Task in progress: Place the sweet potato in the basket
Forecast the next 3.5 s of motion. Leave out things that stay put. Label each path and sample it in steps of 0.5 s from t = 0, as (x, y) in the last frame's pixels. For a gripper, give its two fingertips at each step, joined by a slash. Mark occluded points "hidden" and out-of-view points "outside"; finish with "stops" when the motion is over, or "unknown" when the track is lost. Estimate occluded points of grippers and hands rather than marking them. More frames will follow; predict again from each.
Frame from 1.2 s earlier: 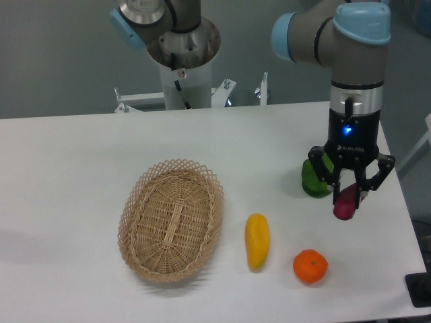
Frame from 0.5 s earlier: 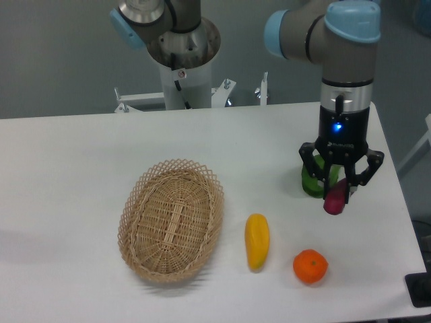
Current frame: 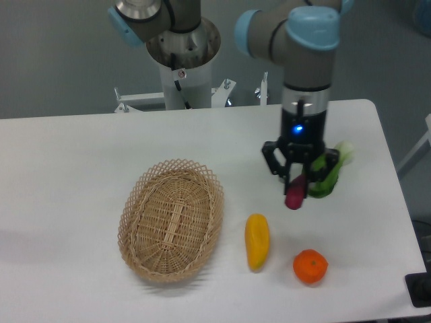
purple sweet potato: (296, 192) (234, 207) (182, 223) (174, 225) (168, 227) stops
gripper: (303, 196)/(287, 193) (243, 207)/(229, 205) (191, 223)/(180, 219) (171, 222)/(160, 217) (187, 222)/(157, 209) (203, 230)/(168, 222) (281, 221)/(236, 221) (351, 191)/(303, 185)

